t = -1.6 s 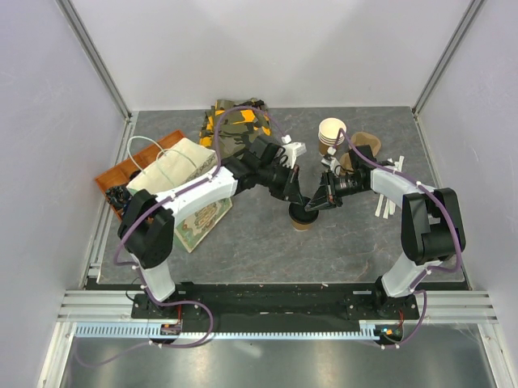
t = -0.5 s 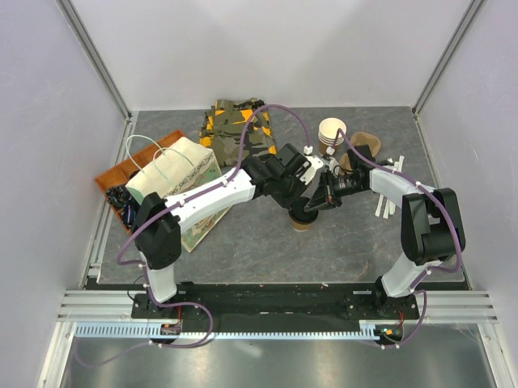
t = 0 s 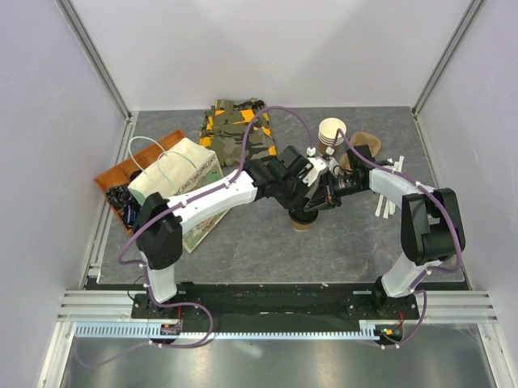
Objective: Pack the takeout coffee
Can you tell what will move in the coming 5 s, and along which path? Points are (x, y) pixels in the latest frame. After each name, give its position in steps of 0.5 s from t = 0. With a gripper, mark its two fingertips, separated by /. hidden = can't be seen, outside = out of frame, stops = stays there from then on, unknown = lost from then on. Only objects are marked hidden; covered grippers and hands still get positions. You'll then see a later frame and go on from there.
robot's left gripper: (297, 206)/(297, 206) (300, 209)/(300, 209) (302, 201)/(302, 201) (300, 206)/(300, 206) (299, 205)/(300, 206) (303, 178)/(314, 191) (271, 142)/(289, 166) (202, 118)/(227, 141) (213, 138)/(234, 161) (223, 138)/(242, 160) (224, 139)/(242, 161)
robot's right gripper: (305, 210)/(305, 210) (305, 210)/(305, 210) (305, 210)/(305, 210) (305, 210)/(305, 210) (304, 209)/(305, 209) (302, 194)/(305, 196) (309, 164)/(321, 162) (336, 140)/(356, 133) (374, 133)/(393, 125) (372, 139)/(389, 131) (368, 137)/(383, 128)

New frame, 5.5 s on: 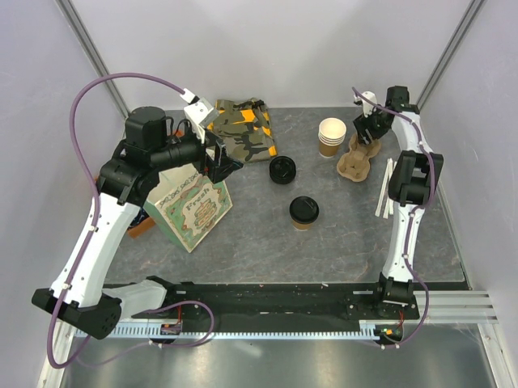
green and cream paper bag: (184, 194) (184, 194) (184, 194) (184, 194) (184, 194) (184, 194) (184, 194) (184, 194) (185, 192) (192, 190) (212, 207)
brown cardboard cup carrier: (359, 157) (357, 159) (360, 162) (366, 159) (362, 155) (347, 180) (345, 183) (345, 182) (344, 181) (357, 129) (307, 108)
robot's left gripper: (224, 141)/(242, 163) (224, 142)/(242, 163) (220, 144)/(240, 164) (207, 139)/(228, 157) (144, 140)/(174, 143) (108, 169)/(139, 157) (117, 188)/(136, 170) (132, 198)/(144, 183) (142, 194)/(147, 186) (152, 189)/(152, 189) (172, 194)/(172, 194)
robot's right gripper: (360, 142)/(372, 132) (367, 146)/(373, 141) (377, 154)/(380, 152) (386, 153)/(389, 152) (389, 143)/(392, 143) (370, 173)/(373, 172) (367, 176)/(370, 175) (367, 175)/(370, 174) (367, 175)/(370, 174) (387, 124)/(391, 123) (338, 96)/(342, 95)

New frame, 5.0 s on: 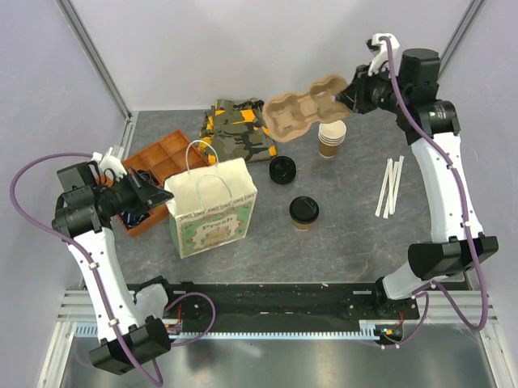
green and cream paper bag: (212, 207) (218, 222) (214, 218) (214, 214) (214, 217) (214, 215) (213, 215) (212, 211) (209, 209) stops
brown cardboard cup carrier: (308, 108) (264, 155) (261, 183) (257, 171) (264, 153) (265, 152) (265, 150) (262, 148) (255, 159) (243, 180) (232, 193)
robot's left gripper: (172, 194)/(172, 194) (175, 202)/(175, 202) (173, 210)/(174, 210) (161, 205)/(180, 201) (143, 157)/(166, 164) (168, 161)/(181, 171) (168, 150)/(182, 159) (189, 158)/(189, 158) (190, 161)/(190, 161) (191, 171)/(191, 171) (191, 170)/(191, 170)
robot's right gripper: (338, 96)/(342, 95) (295, 132)/(298, 129) (291, 156)/(294, 153) (286, 146)/(290, 143) (297, 130)/(301, 127) (298, 134)/(301, 132) (298, 133)/(301, 131) (295, 131)/(298, 129) (289, 141)/(293, 139) (273, 154)/(277, 151) (256, 165)/(259, 161)

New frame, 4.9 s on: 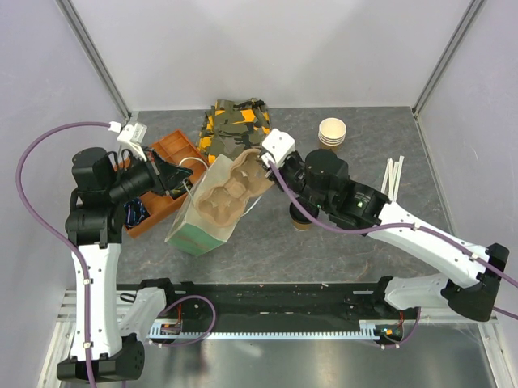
green and cream paper bag: (206, 209) (208, 209) (209, 209) (209, 213) (209, 223) (207, 225) (202, 225) (201, 228) (207, 235) (225, 237) (228, 240)
brown cardboard cup carrier: (235, 188) (224, 206) (218, 210) (221, 217) (225, 220) (224, 221) (223, 221) (225, 221) (229, 222) stops
robot's left gripper: (191, 170)/(191, 170) (192, 171)/(192, 171) (195, 172)/(195, 172) (197, 175)/(197, 175) (197, 183)/(197, 183) (198, 185)/(198, 185) (200, 190)/(200, 190) (205, 186)/(205, 186) (222, 192)/(222, 192) (201, 181)/(201, 181) (192, 197)/(202, 205)
robot's right gripper: (261, 160)/(264, 156) (245, 177)/(247, 173) (234, 182)/(237, 178) (238, 189)/(240, 185) (239, 194)/(241, 190) (240, 193)/(242, 189) (236, 193)/(238, 190) (238, 200)/(240, 197) (239, 195)/(241, 192) (248, 191)/(249, 187) (249, 193)/(251, 189)

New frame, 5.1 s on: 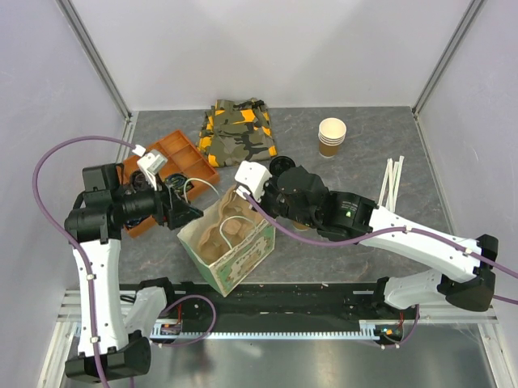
green and cream paper bag: (229, 241) (229, 241) (224, 238) (220, 237) (219, 235) (218, 232) (217, 234) stops
brown cardboard cup carrier: (229, 226) (229, 226) (227, 226) (224, 235) (220, 236) (217, 234) (214, 232) stops
robot's left gripper: (191, 202)/(202, 211) (197, 210)/(203, 216) (203, 211)/(203, 211) (200, 212)/(200, 212) (199, 209)/(199, 209) (197, 207)/(197, 207) (198, 208)/(198, 208) (197, 212)/(197, 212) stops
robot's right gripper: (249, 193)/(251, 189) (249, 194)/(251, 190) (252, 189)/(254, 186) (247, 200)/(249, 196) (244, 207)/(247, 203) (240, 203)/(243, 200) (240, 198)/(243, 195) (237, 207)/(239, 204) (239, 204)/(242, 201) (239, 208)/(242, 206) (231, 205)/(233, 202)

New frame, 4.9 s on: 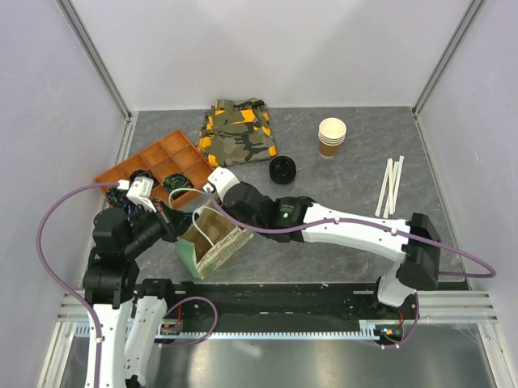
green and cream paper bag: (213, 238) (217, 232) (218, 231) (223, 227) (222, 226) (214, 224) (208, 221) (203, 219) stops
brown cardboard cup carrier: (212, 232) (219, 226) (223, 224) (228, 211) (225, 199) (230, 184) (229, 179) (223, 166) (226, 166) (226, 161) (227, 158)
robot's left gripper: (197, 213)/(197, 213) (196, 214)/(196, 214) (197, 210)/(197, 210) (199, 209)/(199, 209) (195, 202)/(199, 202) (189, 197)/(200, 198) (180, 189)/(202, 191) (165, 172)/(192, 175) (161, 149)/(189, 159) (191, 148)/(205, 168) (200, 160)/(202, 163)
robot's right gripper: (233, 209)/(236, 206) (234, 195)/(236, 192) (234, 199)/(236, 197) (245, 188)/(246, 186) (239, 167)/(241, 164) (245, 156)/(247, 153) (244, 154)/(246, 151) (241, 143)/(243, 141) (245, 140)/(247, 137) (249, 132)/(251, 129) (248, 130)/(250, 127)

